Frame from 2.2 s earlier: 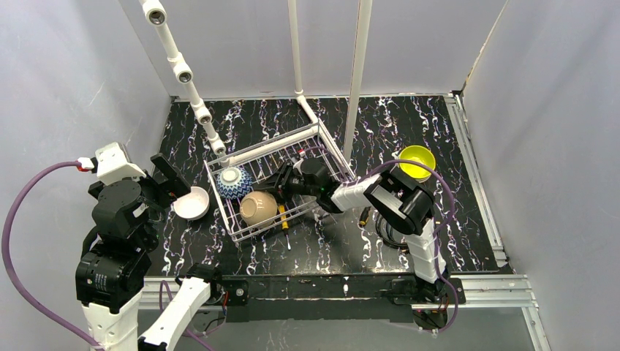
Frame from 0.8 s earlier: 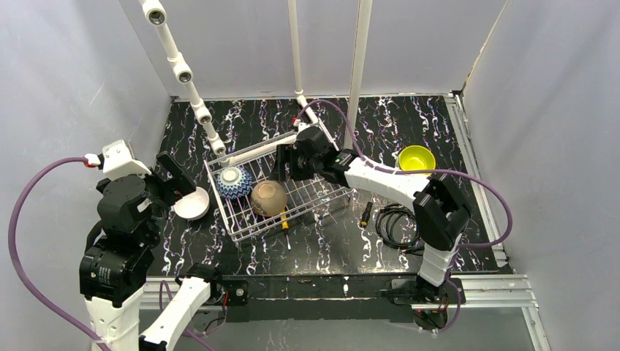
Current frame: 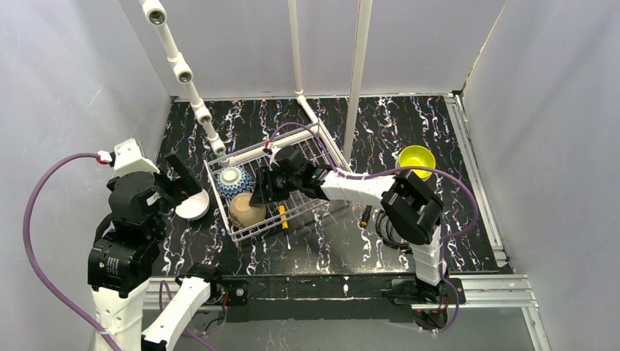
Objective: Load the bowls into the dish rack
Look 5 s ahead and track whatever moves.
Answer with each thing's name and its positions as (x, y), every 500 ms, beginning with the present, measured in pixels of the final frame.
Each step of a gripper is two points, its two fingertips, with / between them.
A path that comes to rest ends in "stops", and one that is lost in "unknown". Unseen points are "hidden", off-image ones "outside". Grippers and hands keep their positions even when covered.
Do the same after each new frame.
white bowl: (192, 203) (192, 203) (192, 203) (192, 203) (192, 203) (193, 203) (198, 201) (181, 175) (215, 153) (257, 165) (259, 175)
robot's left gripper: (155, 184)/(191, 168) (161, 187)/(196, 171) (175, 188)/(208, 173) (170, 191)/(193, 171) (183, 225)/(202, 202) (190, 221)/(198, 208) (189, 216)/(190, 215) (164, 193)/(165, 191) (204, 167)/(205, 166) (245, 176)/(247, 176) (241, 181)/(243, 180)
robot's right gripper: (251, 203)/(262, 201) (249, 203)/(262, 201) (246, 201)/(255, 200) (257, 187)/(268, 184) (283, 188)/(294, 185) (287, 190)/(299, 187) (290, 190)/(302, 187) (292, 185)/(305, 182) (293, 175)/(309, 170) (285, 185)/(293, 162) (263, 212)/(260, 191)

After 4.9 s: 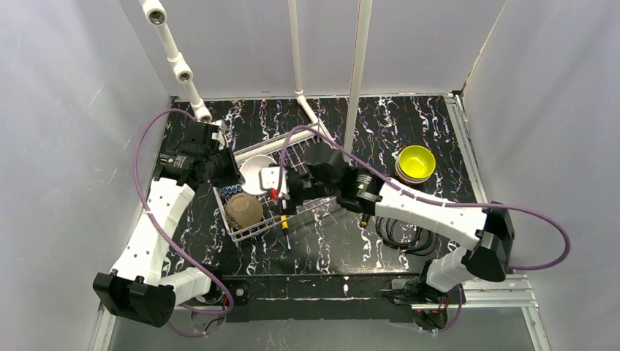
white bowl: (260, 175) (254, 175) (255, 184) (256, 187) (262, 190) (272, 179) (272, 167) (258, 178) (258, 171) stops
robot's left gripper: (243, 181)/(244, 181) (236, 179)/(237, 179) (237, 184)/(239, 184) (238, 184)/(240, 184) (228, 172)/(255, 173) (195, 169)/(228, 162) (192, 170)/(226, 163) (191, 175)/(224, 166) stops
robot's right gripper: (264, 208)/(262, 185) (263, 217)/(258, 199) (261, 212)/(257, 195) (255, 211)/(255, 211) (261, 213)/(261, 213) (268, 197)/(268, 197) (263, 172)/(263, 172) (249, 170)/(249, 170) (251, 158)/(251, 158) stops

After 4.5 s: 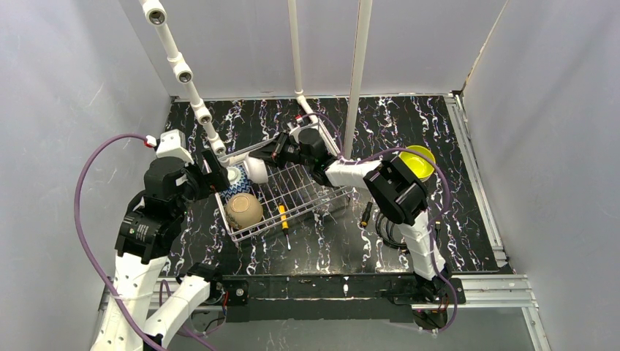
white bowl: (256, 170) (257, 168) (258, 166) (260, 164) (262, 163) (265, 164) (271, 166) (270, 166) (267, 166) stops
robot's right gripper: (251, 155)/(251, 155) (252, 155)/(252, 155) (257, 151)/(258, 152) (261, 149)/(263, 152) (267, 149)/(272, 153) (273, 150)/(282, 155) (281, 154)/(289, 159) (283, 152)/(293, 156) (275, 159)/(284, 162) (272, 159)/(280, 162) (265, 156)/(275, 153)

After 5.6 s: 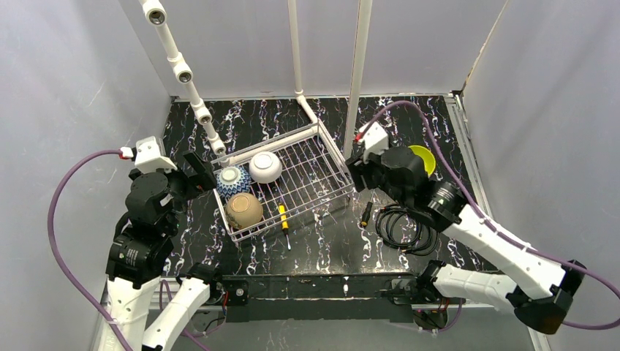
yellow-green bowl: (417, 162) (417, 162) (416, 162) (415, 162) (415, 161) (418, 157) (419, 153) (399, 152) (361, 139) (293, 179) (280, 182)
robot's left gripper: (174, 173)/(209, 161) (182, 169)/(216, 159) (182, 172)/(217, 163) (183, 174)/(217, 165) (182, 175)/(216, 166) (181, 175)/(216, 166) (182, 175)/(217, 166) (185, 175)/(218, 166) (189, 175)/(222, 165) (195, 177)/(227, 168) (196, 177)/(228, 168)
robot's right gripper: (348, 168)/(368, 155) (404, 152)/(425, 155) (392, 161)/(404, 163) (395, 160)/(399, 161) (398, 156)/(398, 156) (404, 150)/(404, 150) (413, 138)/(413, 138) (393, 148)/(393, 148) (366, 136)/(366, 136) (289, 179)/(289, 179) (277, 173)/(277, 173)

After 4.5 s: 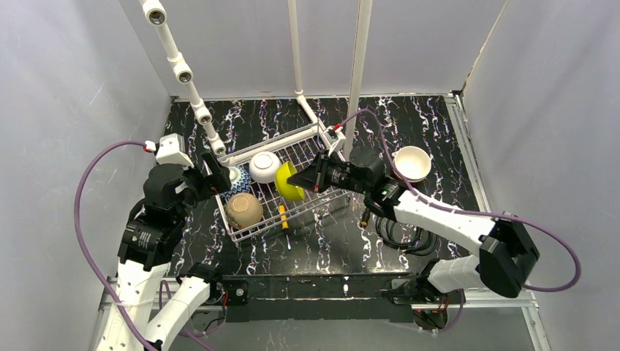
yellow-green bowl: (289, 182) (279, 182) (267, 189) (266, 191) (268, 191) (272, 190) (272, 189) (271, 190) (279, 198) (284, 205) (285, 207)
robot's right gripper: (288, 179)/(288, 179) (277, 173)/(277, 173) (266, 181)/(266, 181) (268, 179)/(268, 179) (272, 178)/(272, 178) (285, 174)/(286, 176) (286, 176)/(289, 179) (284, 176)/(287, 179) (283, 174)/(285, 177) (287, 184)/(289, 185) (285, 182)/(291, 182)

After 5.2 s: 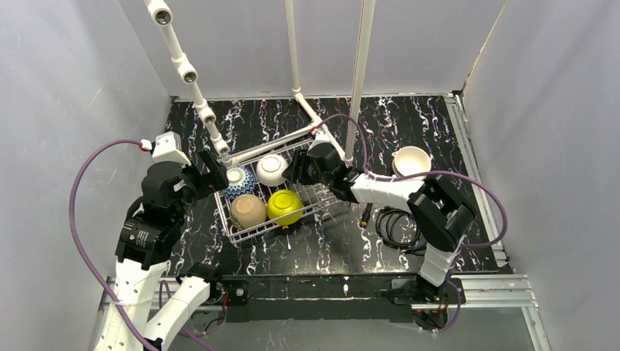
tan bowl with cream interior: (412, 165) (412, 165) (412, 165) (412, 165) (412, 165) hidden hidden (411, 165) (412, 164) (423, 157) (400, 164)
robot's left gripper: (191, 176)/(224, 166) (192, 178)/(224, 166) (192, 181)/(224, 169) (191, 180)/(223, 169) (189, 178)/(221, 168) (205, 169)/(236, 165) (213, 175)/(242, 171) (205, 176)/(236, 170) (201, 176)/(232, 170) (194, 177)/(226, 168) (183, 183)/(214, 169)
robot's right gripper: (283, 173)/(294, 173) (281, 198)/(304, 189) (285, 209)/(302, 201) (280, 203)/(294, 196) (292, 185)/(312, 174) (385, 159)/(407, 161) (389, 168)/(402, 170) (393, 162)/(395, 162) (401, 157)/(402, 157) (410, 147)/(411, 147) (391, 156)/(391, 156)

